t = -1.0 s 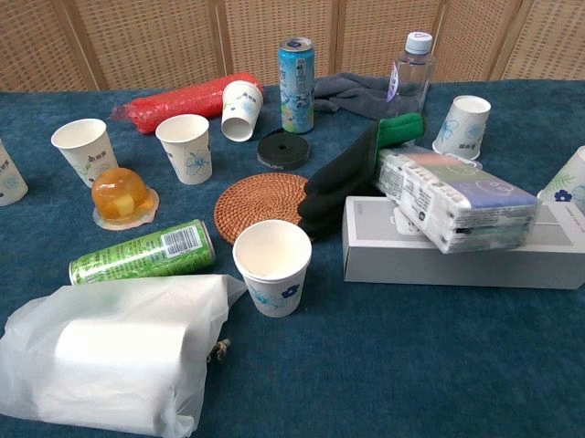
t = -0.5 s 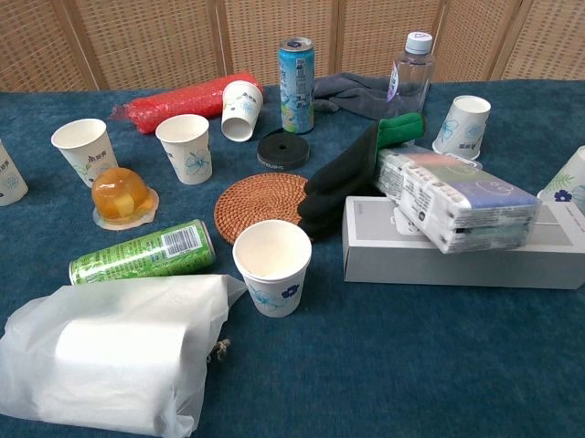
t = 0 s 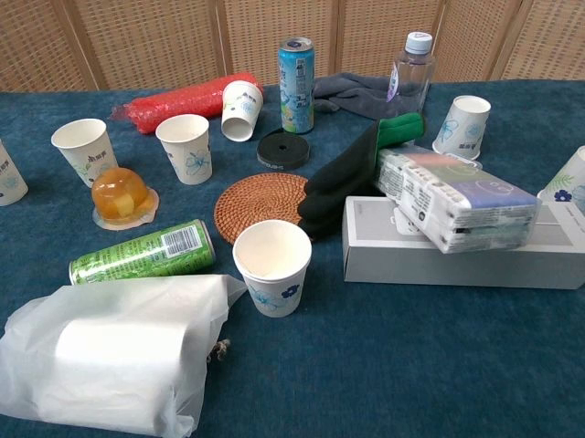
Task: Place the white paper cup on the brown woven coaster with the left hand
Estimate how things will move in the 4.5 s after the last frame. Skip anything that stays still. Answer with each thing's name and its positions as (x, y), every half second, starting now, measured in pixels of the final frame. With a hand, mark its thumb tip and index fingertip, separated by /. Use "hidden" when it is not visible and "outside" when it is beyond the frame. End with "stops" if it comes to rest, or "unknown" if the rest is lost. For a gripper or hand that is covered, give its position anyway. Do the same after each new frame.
white paper cup with blue flower print: (186, 149) (186, 149) (188, 149) (192, 147) (194, 142) (235, 138) (268, 150) (272, 166) (279, 171) (282, 172)
left five-fingered robot hand: outside (83, 138)/(125, 59) (170, 148)/(205, 81) (191, 156)/(223, 92) (194, 150)/(225, 89) (236, 147)/(267, 81) (269, 159)/(304, 91) (273, 174)/(311, 105) (275, 181)/(316, 113) (272, 186)/(316, 117)

